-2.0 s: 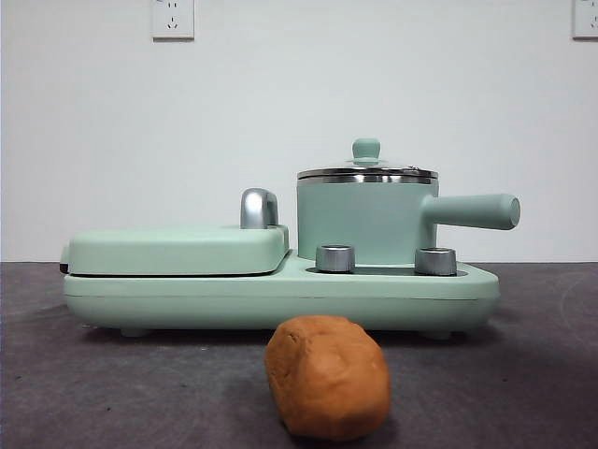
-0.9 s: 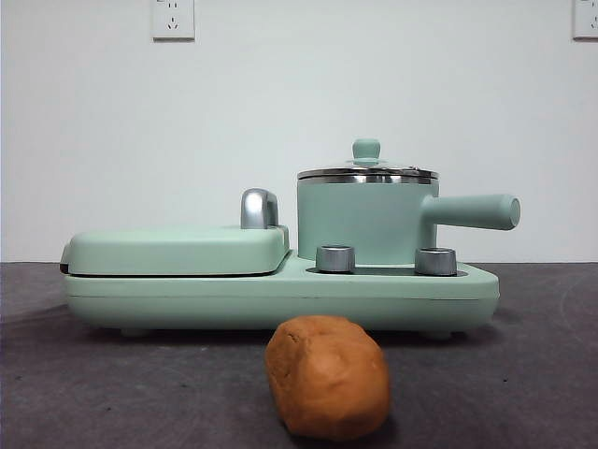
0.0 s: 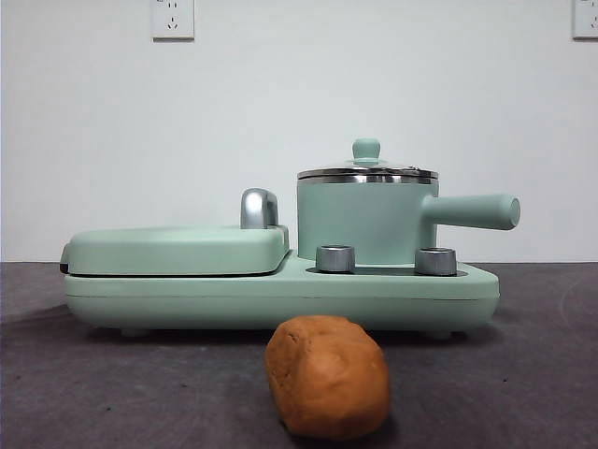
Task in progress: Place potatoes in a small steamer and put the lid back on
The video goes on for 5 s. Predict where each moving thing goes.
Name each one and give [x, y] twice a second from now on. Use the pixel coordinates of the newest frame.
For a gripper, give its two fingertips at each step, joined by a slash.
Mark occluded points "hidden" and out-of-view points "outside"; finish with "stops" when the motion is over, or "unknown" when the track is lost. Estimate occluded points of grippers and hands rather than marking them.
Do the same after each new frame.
glass lid with green knob: [367, 164] [367, 164] [367, 164] [367, 164] [367, 164] [367, 164] [367, 164] [367, 164] [368, 159] [369, 124] [348, 67]
left gripper: outside [149, 19]/[194, 0] [271, 38]/[325, 2] [327, 86]/[384, 59] [336, 113]/[393, 101] [341, 140]/[397, 133] [344, 159]/[397, 153] [351, 160]/[387, 158] [356, 152]/[386, 151] [357, 106]/[388, 106] [337, 43]/[369, 44]
right gripper: outside outside outside [591, 35]/[596, 98] [584, 33]/[596, 96] [581, 33]/[596, 95] [581, 33]/[596, 95] [581, 33]/[596, 96] [584, 36]/[596, 99] [588, 53]/[596, 115] [525, 71]/[575, 133]

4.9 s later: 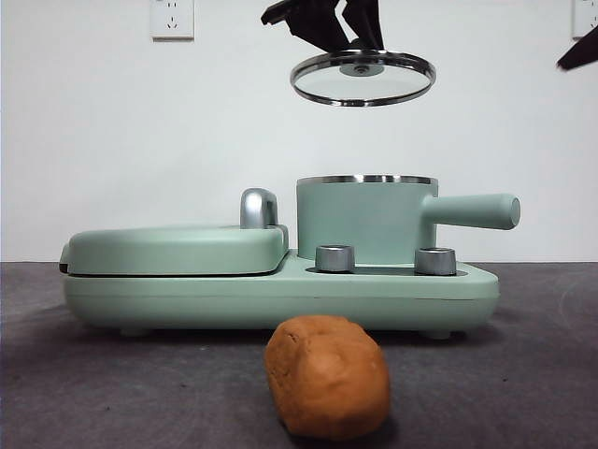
orange-brown potato: [327, 377] [327, 377] [327, 377] [320, 380] [339, 189] [362, 136] hidden hidden hidden hidden hidden
glass lid with green knob: [363, 76] [290, 33] [233, 42] [226, 43] [218, 47] [216, 49] [216, 49] [222, 47] [268, 65] [331, 108] [363, 151]
left gripper: [351, 53]/[383, 53] [282, 5]/[314, 6] [227, 14]/[258, 17] [221, 16]/[252, 19] [213, 18]/[243, 21] [210, 19]/[240, 22] [210, 19]/[240, 22] [215, 16]/[246, 18] [259, 34]/[292, 36] [320, 82]/[354, 83] [353, 132]/[386, 133]
right gripper: [559, 65]/[596, 129] [395, 93]/[486, 148] [306, 245]/[418, 267] [276, 355]/[365, 329] [304, 190]/[368, 171] [337, 132]/[387, 128] [336, 166]/[389, 166] [387, 140]/[447, 144] outside outside outside

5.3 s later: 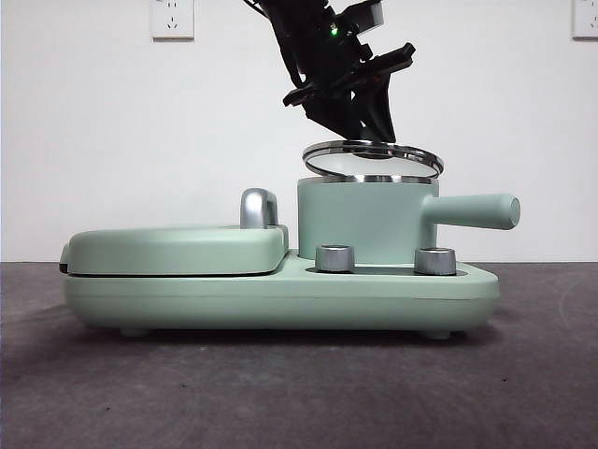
left gripper: [363, 143]/[394, 143] [358, 143]/[390, 143] [359, 154]/[390, 154] [357, 156]/[389, 156] [347, 156]/[388, 149] [336, 155]/[388, 141] outside outside outside outside outside

